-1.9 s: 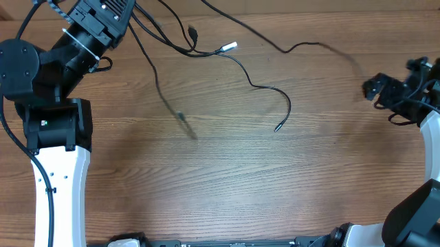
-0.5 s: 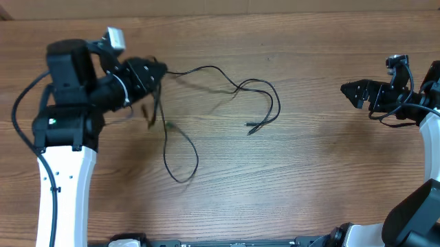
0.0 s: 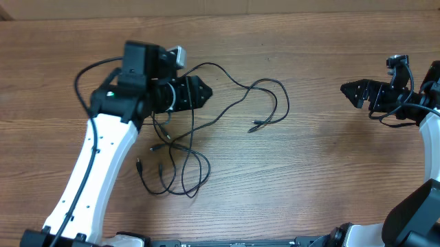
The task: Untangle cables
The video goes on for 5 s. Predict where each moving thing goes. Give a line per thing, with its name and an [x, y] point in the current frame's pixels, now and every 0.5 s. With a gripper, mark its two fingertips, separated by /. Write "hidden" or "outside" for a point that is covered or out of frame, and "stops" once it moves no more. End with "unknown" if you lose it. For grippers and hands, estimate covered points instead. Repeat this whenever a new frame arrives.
short black cable: [177, 148] [172, 150] [174, 146] [182, 123] [191, 69] [182, 63] [174, 57] [165, 51] [192, 72] [228, 62] [235, 69]
black cable with silver plug: [210, 103] [210, 103] [211, 104] [219, 102] [230, 82] [215, 96] [200, 109] [184, 122] stops
robot's left gripper: [194, 95]/[212, 92] [180, 97]/[212, 92] [209, 89]/[209, 89] [212, 44]/[213, 44] outside outside outside outside outside outside outside
robot's right gripper: [343, 89]/[368, 90] [343, 89]/[368, 90] [343, 89]/[368, 91] [343, 89]/[368, 90] [343, 89]/[368, 91] [339, 87]/[358, 89] [291, 91]/[300, 85] [251, 104]/[253, 83] [248, 93]/[242, 62] [240, 76]/[239, 49] [238, 75]/[237, 43]

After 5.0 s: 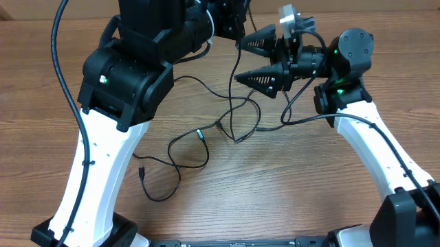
short black cable: [235, 69] [237, 70] [249, 68] [311, 44] [351, 55] [350, 53] [335, 53] [366, 73] [389, 93] [394, 103] [397, 111]
robot's left gripper: outside outside [245, 8]/[245, 8] [218, 37]/[260, 35] [208, 51]/[250, 48] [204, 58]/[246, 55] stops
robot's right gripper: [238, 75]/[237, 43] [225, 69]/[225, 69] [243, 47]/[243, 47] outside [386, 3]/[386, 3] [372, 3]/[372, 3] outside outside outside outside outside

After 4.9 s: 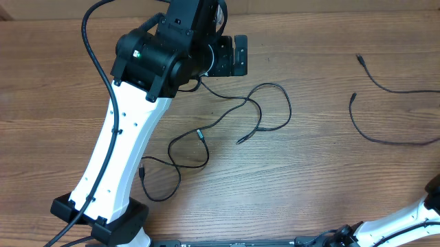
black cable with silver plug: [184, 122] [184, 122] [184, 122] [184, 122] [184, 122] [184, 122] [184, 122] [184, 122] [184, 122] [184, 122] [189, 114]
robot's left gripper: [204, 58]/[246, 55] [204, 58]/[246, 55] [204, 58]/[246, 55] [204, 58]/[246, 55] [204, 58]/[246, 55] [176, 61]/[218, 55] [102, 69]/[140, 49] stops
robot's right gripper: outside outside [405, 98]/[436, 108] [316, 98]/[342, 92] [247, 116]/[267, 95] [234, 124]/[252, 101] [202, 132]/[216, 103] [204, 107]/[221, 81] [200, 98]/[215, 73] [205, 89]/[206, 88] [208, 77]/[208, 77]

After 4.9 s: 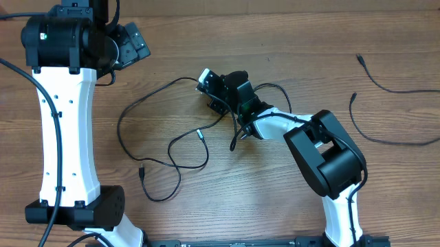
black cable with silver plug: [183, 123] [216, 77] [250, 57] [290, 48] [327, 46] [362, 50] [384, 54] [385, 57] stops
robot's right gripper: [206, 84]/[206, 84] outside outside outside outside outside outside outside [417, 57]/outside [402, 78]/[434, 83] [394, 101]/[427, 93]

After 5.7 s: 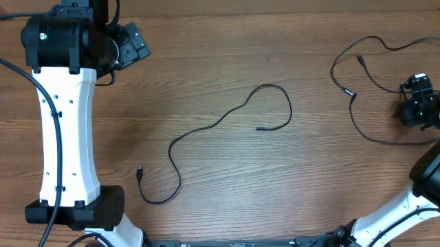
robot's right gripper: [402, 112]/[415, 108] [417, 103]/[417, 103] [417, 45]/[417, 45] [395, 51]/[395, 51] [374, 67]/[401, 56] [378, 58]/[412, 50] [385, 34]/[424, 20] [324, 43]/[352, 35] [262, 92]/[288, 78] [254, 124]/[258, 95] [240, 128]/[236, 99]

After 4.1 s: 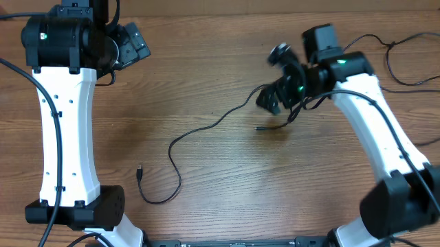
long black USB cable: [214, 130] [214, 130] [214, 130] [214, 130] [214, 130] [214, 130] [214, 130] [214, 130] [215, 132] [215, 128] [214, 120]
robot's right gripper: [260, 106]/[283, 87] [251, 124]/[252, 94] [238, 129]/[234, 99] [225, 133]/[218, 103] [223, 136]/[215, 108] [223, 135]/[214, 107] [226, 140]/[218, 112] [224, 142]/[217, 116] [224, 142]/[218, 119] [224, 139]/[221, 129] [222, 135]/[222, 135]

